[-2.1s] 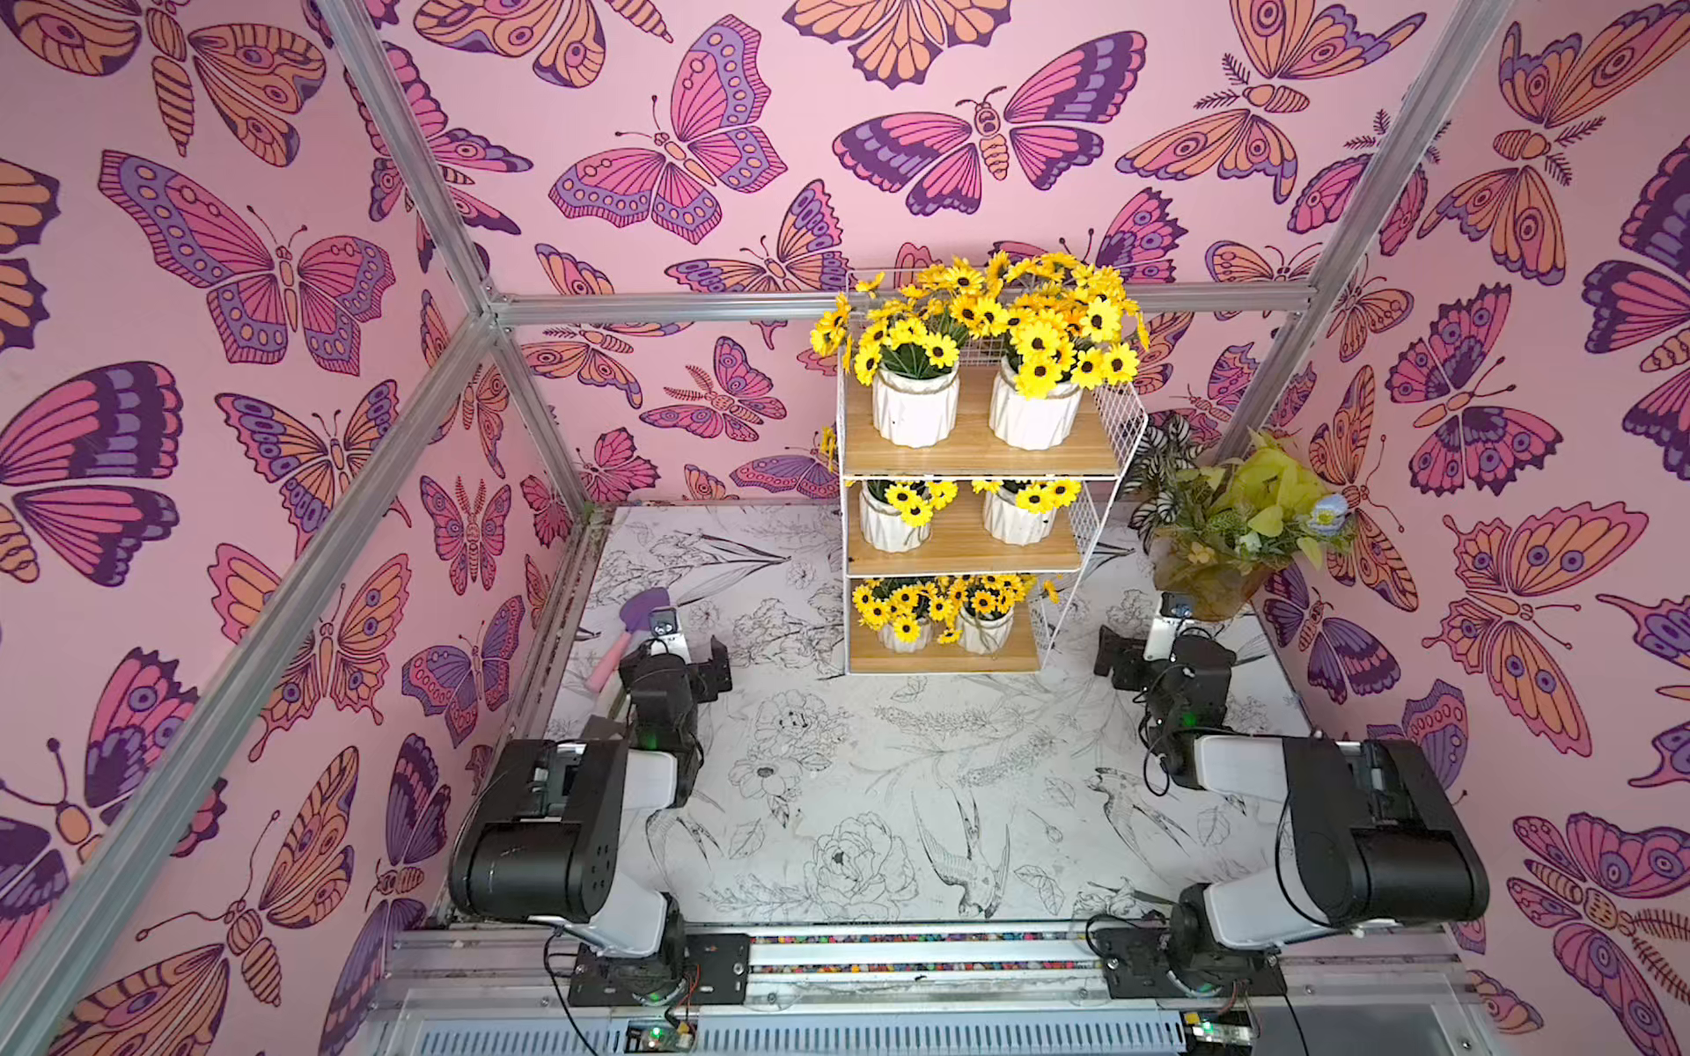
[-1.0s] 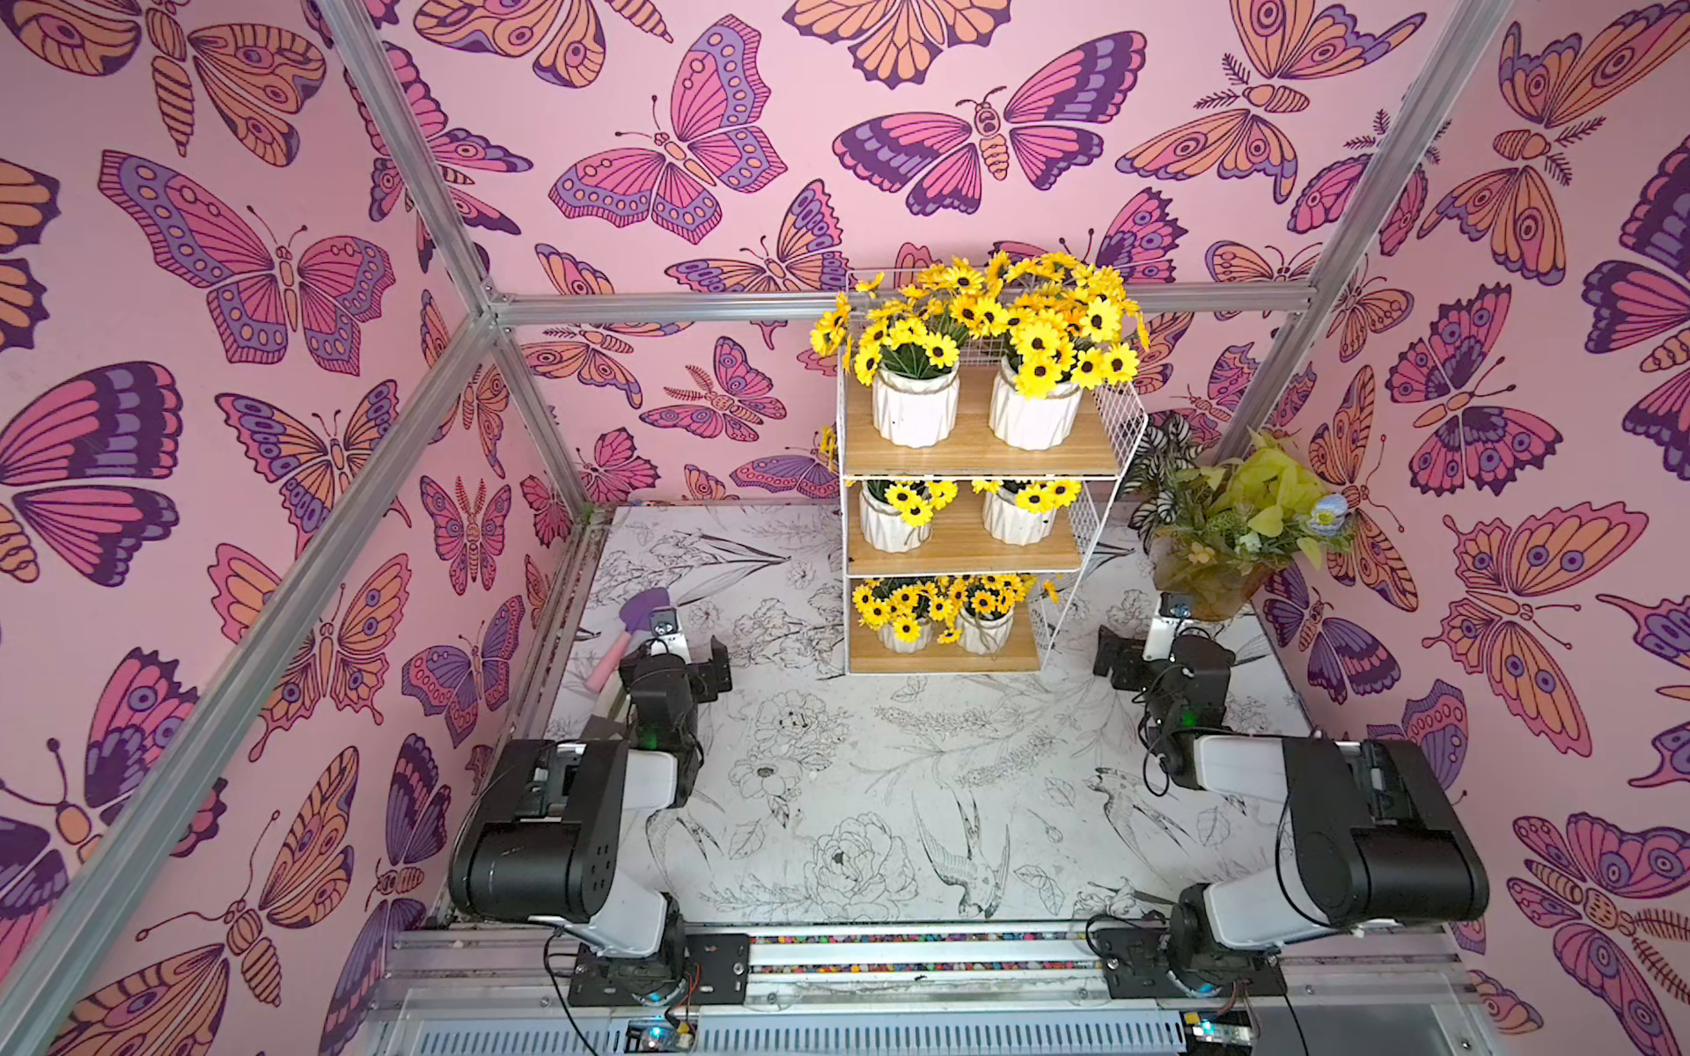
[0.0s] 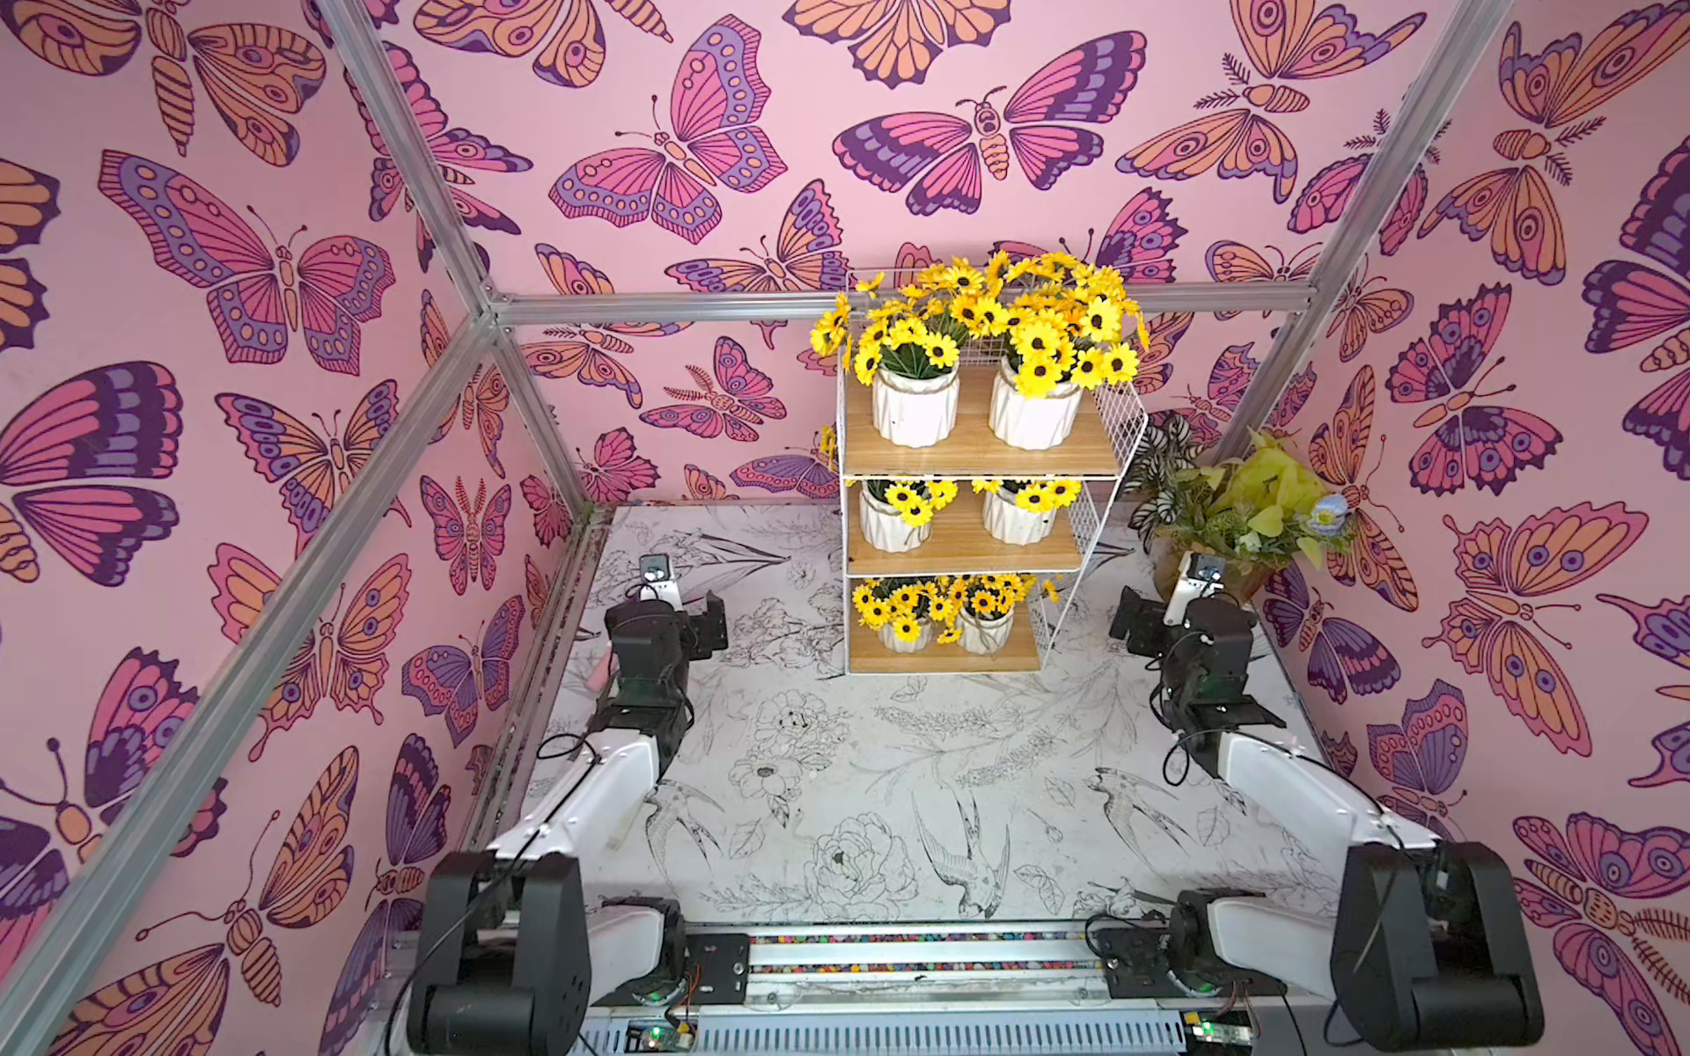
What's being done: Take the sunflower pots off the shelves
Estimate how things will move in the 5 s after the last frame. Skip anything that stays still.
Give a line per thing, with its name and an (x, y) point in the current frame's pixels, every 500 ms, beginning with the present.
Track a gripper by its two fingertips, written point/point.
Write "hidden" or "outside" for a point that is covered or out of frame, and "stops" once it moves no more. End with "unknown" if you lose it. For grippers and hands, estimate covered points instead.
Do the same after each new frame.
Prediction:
robot's left gripper: (636, 601)/(707, 595) (676, 580)/(754, 583) (757, 547)/(835, 576) (873, 505)/(956, 549) (910, 445)/(1000, 477) (913, 423)/(1003, 447) (887, 411)/(974, 424) (877, 402)/(961, 409) (879, 387)/(957, 391) (886, 385)/(963, 393) (884, 395)/(962, 408)
robot's right gripper: (1129, 590)/(1199, 604) (1086, 573)/(1161, 569) (1085, 572)/(1166, 549) (1080, 569)/(1161, 534) (1081, 554)/(1164, 521) (1082, 553)/(1165, 519) (1077, 548)/(1159, 512) (1075, 548)/(1156, 512) stops

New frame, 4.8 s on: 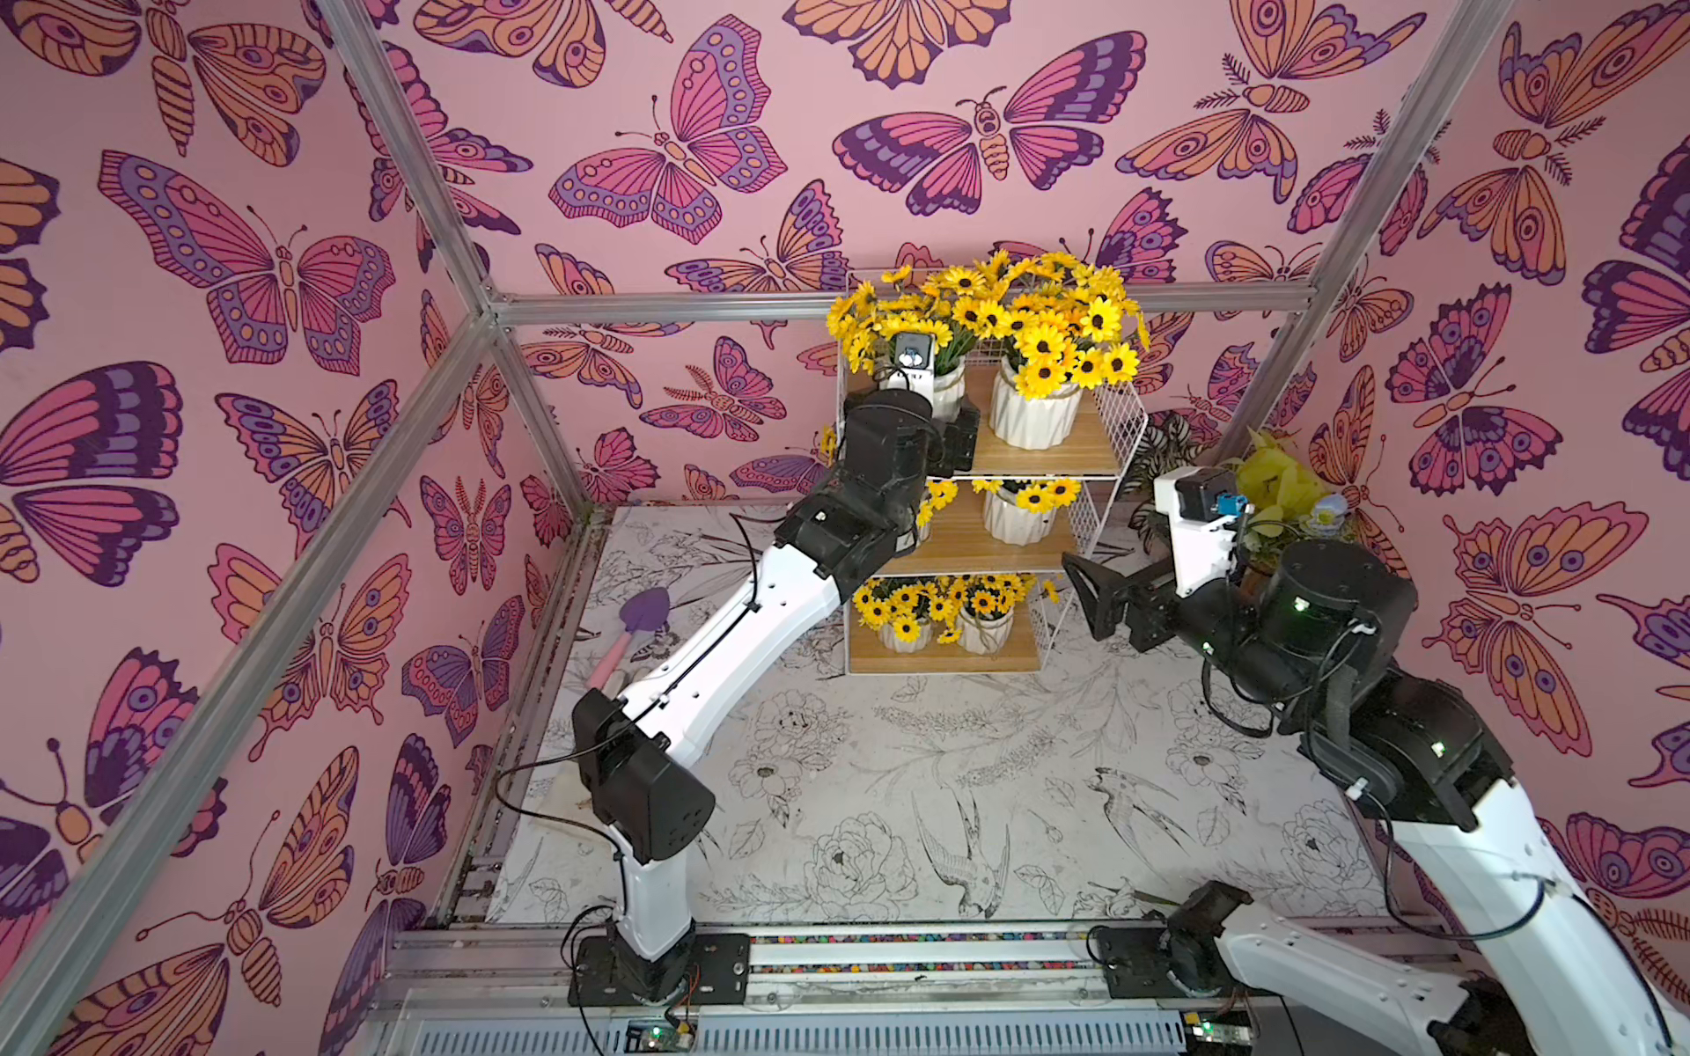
white sunflower pot: (914, 346) (911, 351) (854, 325) (752, 370) (712, 465) (716, 524) (729, 571) (744, 608) (758, 643) (787, 672) (872, 689)
robot's left gripper: (884, 389)/(962, 400) (880, 394)/(961, 409) (823, 367)/(913, 378) (727, 409)/(820, 412) (673, 506)/(754, 498) (688, 567)/(757, 558) (704, 617)/(768, 607) (722, 654)/(785, 645) (729, 678)/(790, 669) (762, 707)/(823, 711) (828, 715)/(884, 738)
robot's right gripper: (1066, 553)/(1147, 517) (1058, 544)/(1138, 510) (1047, 538)/(1126, 504) (1032, 534)/(1108, 499) (1015, 546)/(1085, 509) (1008, 566)/(1074, 528) (998, 584)/(1062, 545) (987, 593)/(1049, 554) (982, 601)/(1044, 562) (996, 601)/(1064, 568) (1027, 603)/(1102, 577)

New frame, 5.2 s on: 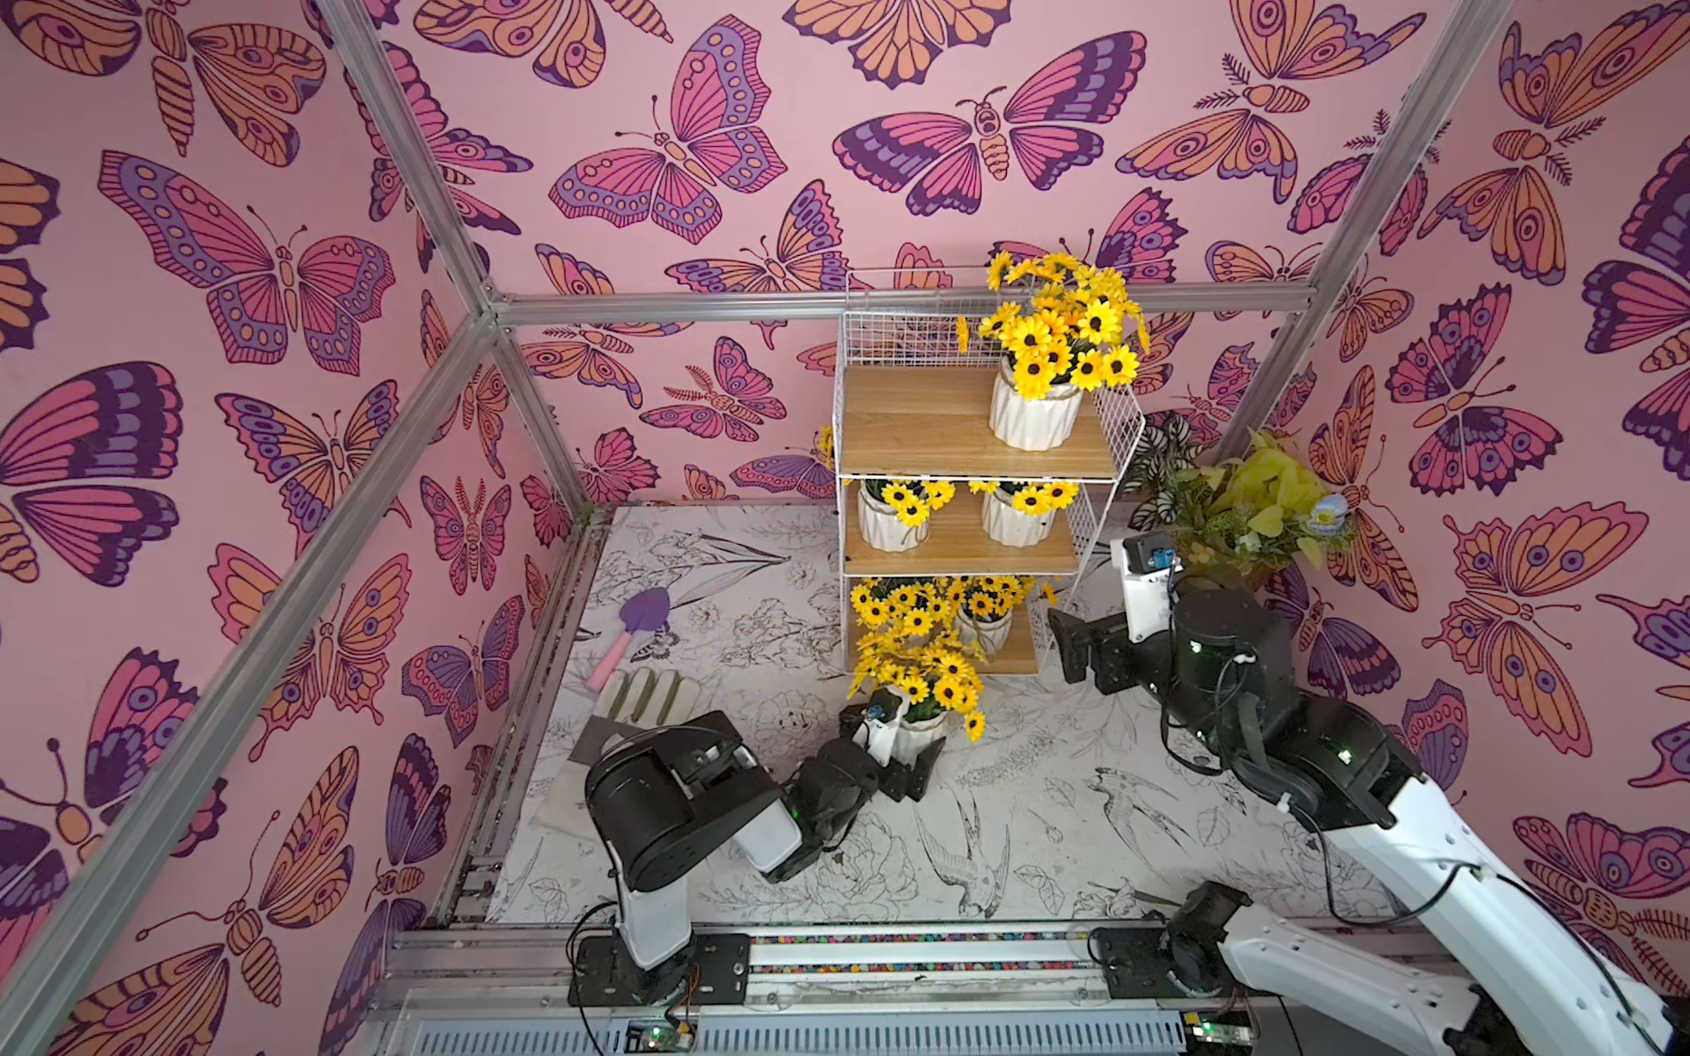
white sunflower pot: (919, 694) (1003, 700) (1077, 703) (1111, 690) (1129, 657) (1135, 636) (1131, 636) hidden hidden hidden hidden
white sunflower pot: (1051, 354) (1051, 354) (1051, 354) (1051, 354) (1051, 354) (1051, 354) (1051, 354) (1040, 361) (1027, 370) (1016, 378) (1015, 378)
robot's left gripper: (889, 704)/(942, 738) (998, 703)/(1042, 750) (1057, 709)/(1096, 758) (1095, 701)/(1132, 749) (1114, 667)/(1152, 712) (1115, 652)/(1156, 694) (1099, 655)/(1144, 700) (1075, 684)/(1116, 733) (1061, 714)/(1096, 768) (1077, 707)/(1102, 758) (1087, 759)/(1100, 816)
robot's right gripper: (1051, 611)/(1131, 589) (1102, 619)/(1191, 610) (1124, 619)/(1216, 616) (1126, 618)/(1219, 616) (1127, 617)/(1220, 615) (1133, 618)/(1226, 619) (1129, 622)/(1222, 622) (1110, 608)/(1201, 605) (1073, 589)/(1160, 581) (1056, 578)/(1140, 569) (1030, 560)/(1113, 549)

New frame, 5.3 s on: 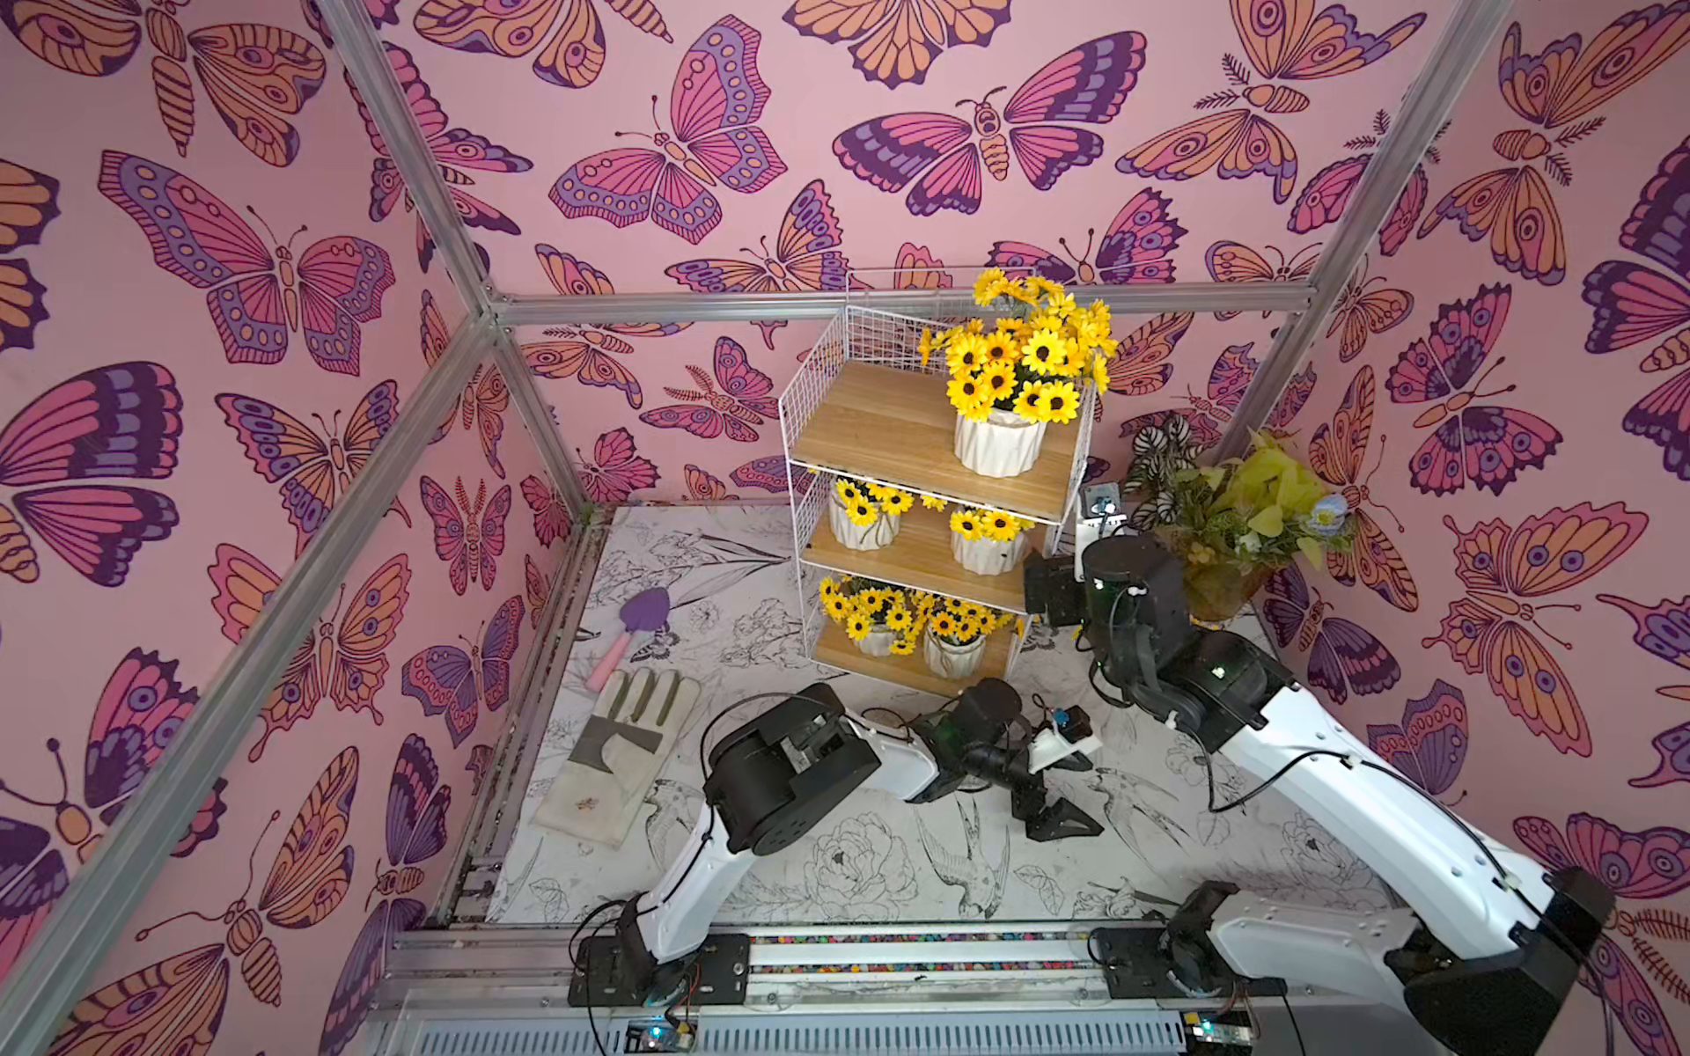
white sunflower pot: (1014, 378) (1023, 370) (1040, 357) (1048, 351) (1048, 351) (1048, 351) (1048, 351) (1050, 351) (1051, 345) (1051, 339) (1043, 352)
robot's left gripper: (1092, 771)/(1102, 832) (1080, 757)/(1093, 828) (1063, 741)/(1080, 816) (1034, 718)/(1060, 793) (988, 668)/(1029, 737) (929, 594)/(993, 659) (914, 574)/(982, 636) (903, 566)/(971, 621) (909, 565)/(974, 618) (899, 550)/(968, 599) (855, 523)/(935, 555)
robot's right gripper: (1034, 550)/(1118, 540) (1046, 534)/(1129, 523) (1068, 525)/(1147, 520) (1073, 520)/(1149, 516) (1077, 568)/(1156, 558) (1018, 533)/(1104, 509) (975, 450)/(1065, 431) (1003, 407)/(1090, 400) (994, 385)/(1075, 383) (991, 374)/(1068, 372) (979, 376)/(1054, 369)

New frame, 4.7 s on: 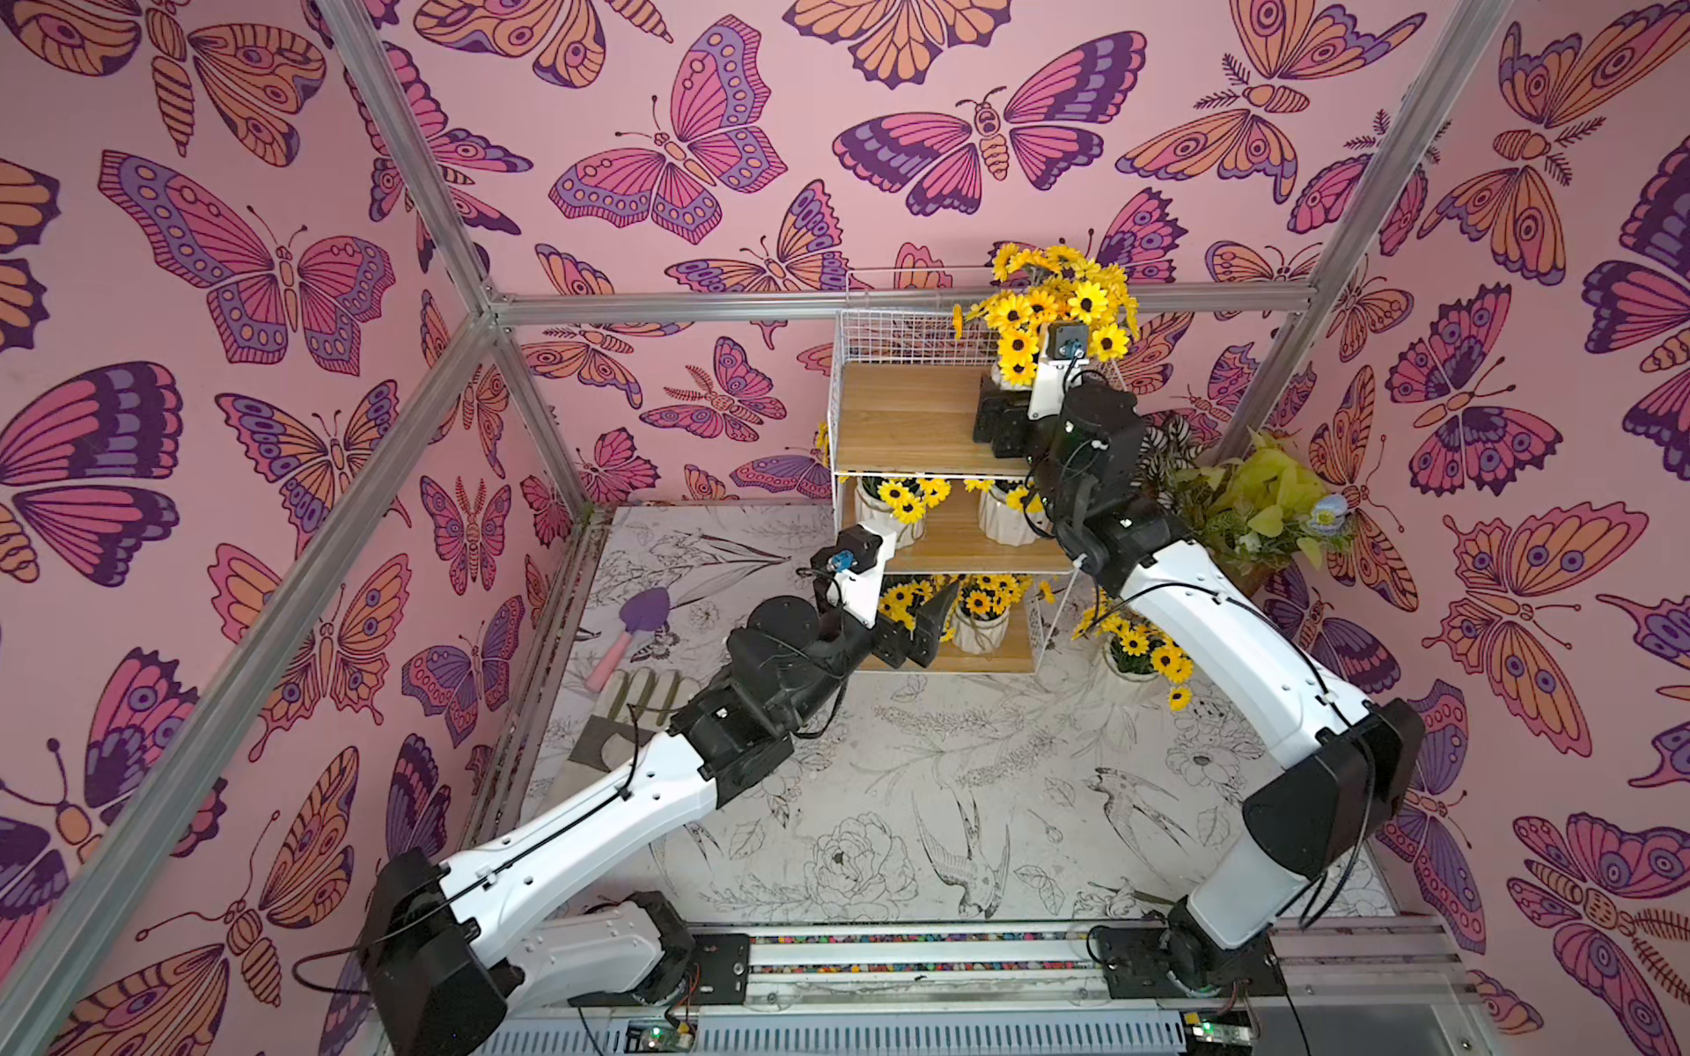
white sunflower pot: (1051, 338) (1038, 361) (1025, 384) (955, 504) (887, 584) (826, 646) (789, 667) (760, 658) (731, 634) (717, 615) (723, 615)
robot's left gripper: (881, 539)/(955, 581) (845, 519)/(927, 548) (809, 520)/(895, 545) (769, 604)/(855, 633) (755, 672)/(834, 704) (740, 687)/(813, 724) (739, 688)/(812, 723) (738, 688)/(812, 721) (730, 691)/(806, 720) (724, 695)/(800, 723) (713, 699)/(789, 726)
robot's right gripper: (988, 374)/(1065, 371) (969, 382)/(1043, 370) (962, 436)/(1033, 408) (912, 568)/(970, 518) (854, 652)/(903, 601) (797, 705)/(843, 659) (772, 733)/(816, 692) (739, 711)/(782, 674) (698, 680)/(743, 647) (692, 656)/(740, 632) (695, 661)/(745, 638)

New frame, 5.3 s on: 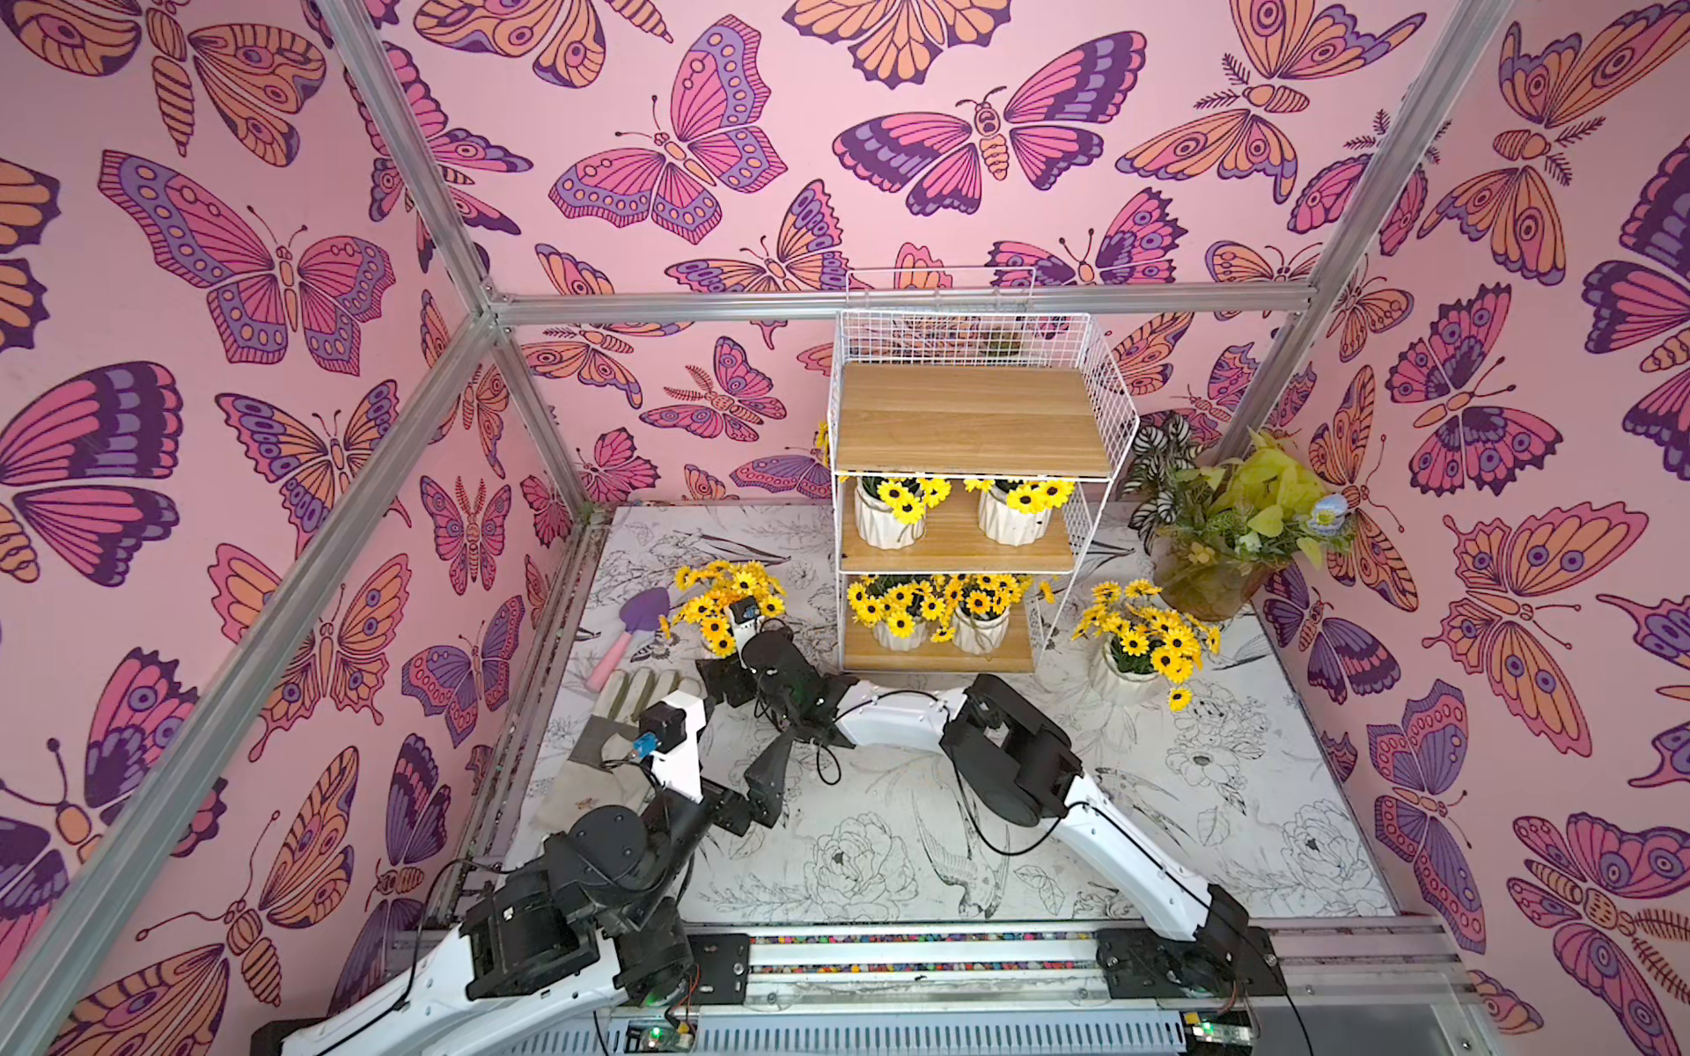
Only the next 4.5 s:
white sunflower pot: (726, 615) (729, 628) (734, 636) (735, 637) (739, 642) (750, 647) (763, 648) (768, 644) stops
robot's left gripper: (713, 700)/(789, 727) (713, 702)/(788, 728) (700, 705)/(776, 729) (705, 706)/(782, 729) (701, 706)/(778, 729) (701, 705)/(779, 727) (687, 703)/(767, 719) (684, 704)/(764, 719) stops
robot's right gripper: (696, 659)/(746, 638) (697, 675)/(750, 651) (708, 688)/(761, 661) (712, 692)/(765, 665) (717, 698)/(771, 672) (731, 710)/(786, 684) (753, 723)/(808, 695) (756, 707)/(813, 683) (757, 694)/(811, 669) (744, 700)/(796, 673)

